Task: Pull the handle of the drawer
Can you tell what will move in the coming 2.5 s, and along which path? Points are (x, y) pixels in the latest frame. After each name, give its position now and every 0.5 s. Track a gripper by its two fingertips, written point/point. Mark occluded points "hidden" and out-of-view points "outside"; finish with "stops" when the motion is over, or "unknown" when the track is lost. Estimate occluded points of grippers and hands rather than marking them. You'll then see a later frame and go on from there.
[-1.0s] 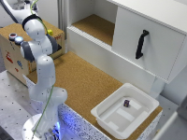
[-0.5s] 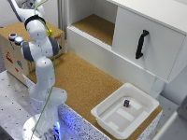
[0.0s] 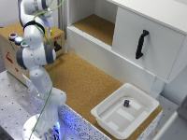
gripper: (49, 31)/(44, 27) (56, 43)/(50, 39) (57, 45)/(50, 40) (58, 47)/(51, 42) (64, 53)/(56, 47) (62, 51)/(54, 45)

